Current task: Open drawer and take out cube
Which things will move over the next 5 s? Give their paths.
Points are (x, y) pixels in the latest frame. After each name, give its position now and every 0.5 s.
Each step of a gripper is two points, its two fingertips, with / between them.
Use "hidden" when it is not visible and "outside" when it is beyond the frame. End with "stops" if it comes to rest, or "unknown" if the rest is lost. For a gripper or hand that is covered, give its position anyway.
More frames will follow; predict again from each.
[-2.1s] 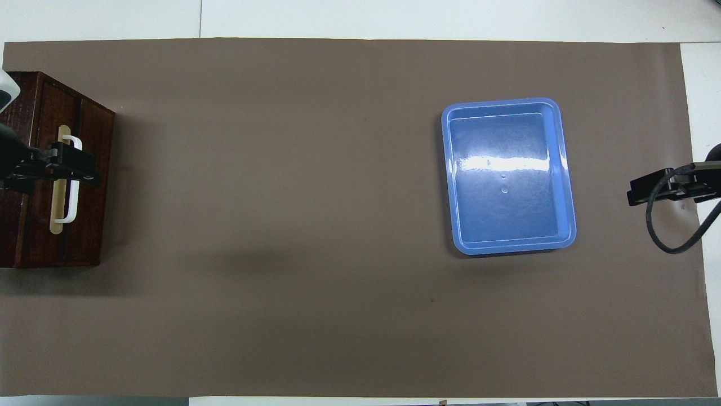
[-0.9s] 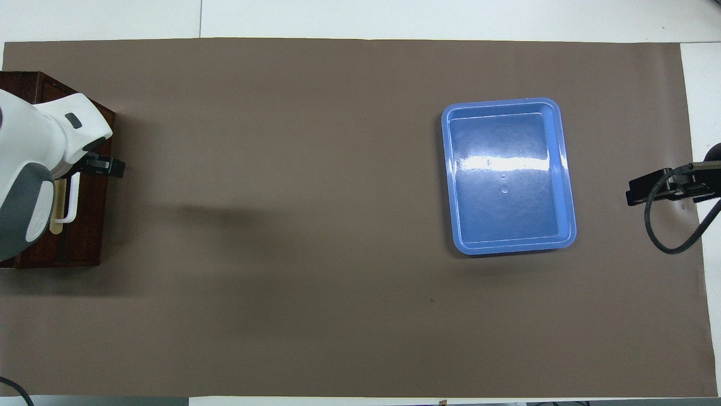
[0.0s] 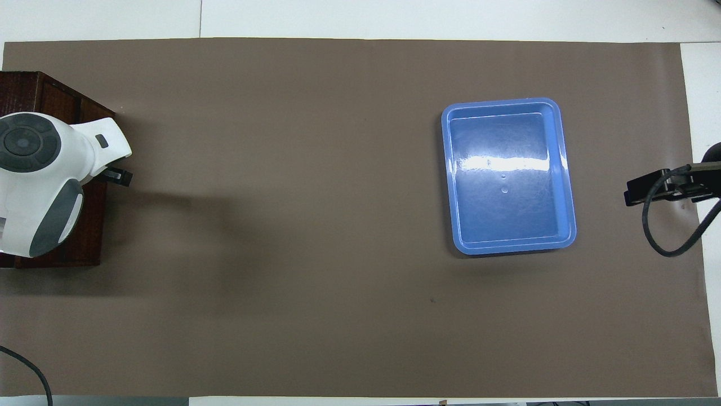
wooden drawer with white handle: (47, 177) (53, 177) (91, 178) stops
robot's left gripper: (114, 175)/(64, 162) (146, 173)/(98, 162) (217, 176)/(171, 173) (200, 150)/(148, 155) (100, 122)/(57, 156) (89, 141)/(70, 185) (83, 151)/(65, 194) (92, 147)/(74, 190) (100, 145)/(80, 188) (98, 156)/(83, 183) (85, 146)/(69, 171)
robot's right gripper: (692, 194)/(630, 198) (692, 194)/(630, 198) (690, 193)/(628, 199) (693, 194)/(631, 199) (693, 194)/(631, 199) (691, 192)/(630, 200) (682, 196)/(623, 203) (589, 222)/(540, 205) (494, 229)/(455, 197) (470, 227)/(438, 189) (460, 228)/(431, 187)

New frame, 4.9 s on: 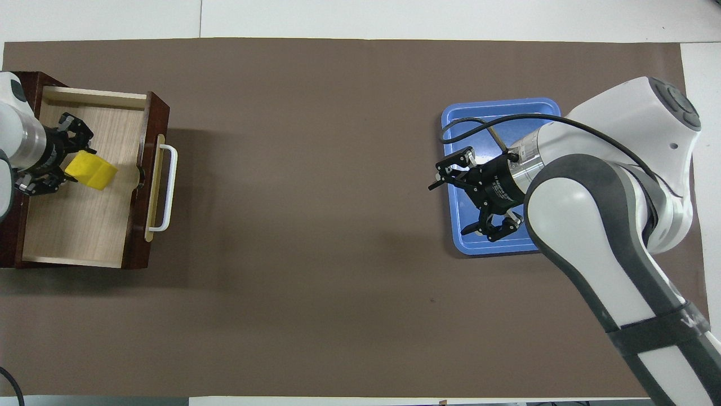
wooden drawer with white handle: (94, 178) (94, 178) (94, 178) (94, 178) (94, 178) (94, 178) (94, 178) (94, 178) (85, 178) (68, 177) (53, 177)
yellow cube: (90, 170) (129, 148) (240, 161) (306, 188) (316, 200) (319, 204) (317, 204) (349, 179) (415, 161) (462, 185) (494, 206)
robot's left gripper: (89, 152)/(74, 176) (116, 125)/(103, 153) (236, 141)/(236, 171) (290, 175)/(296, 203) (299, 188)/(308, 215) (299, 192)/(308, 219) (298, 191)/(307, 220) (240, 160)/(248, 206) (165, 156)/(158, 201) (97, 143)/(90, 190) (66, 146)/(57, 192)
robot's right gripper: (462, 228)/(433, 188) (438, 227)/(416, 182) (376, 229)/(363, 184) (343, 228)/(333, 185) (329, 227)/(318, 183) (321, 226)/(313, 192) (317, 221)/(311, 195) (330, 204)/(325, 177) (439, 164)/(435, 138) (488, 191)/(482, 168) (491, 220)/(485, 197)

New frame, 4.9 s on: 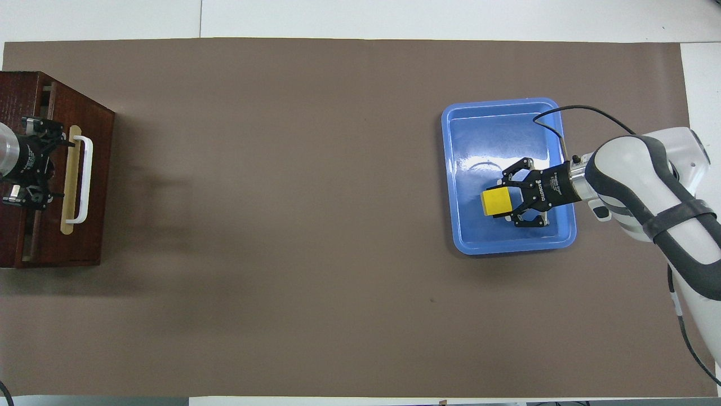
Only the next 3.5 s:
yellow cube: (497, 202) (488, 216) stops
robot's left gripper: (66, 146)/(57, 192) (52, 145)/(45, 192) (73, 139)/(63, 185) (60, 151)/(11, 187) (96, 180)/(35, 197) (108, 192)/(47, 201) (105, 199)/(42, 207) (104, 201)/(42, 207)
robot's right gripper: (493, 214)/(488, 191) (484, 229)/(478, 206) (489, 237)/(479, 199) (500, 220)/(486, 180) (551, 198)/(519, 160) (619, 166)/(563, 167) (669, 168)/(608, 183) (668, 178)/(610, 191)

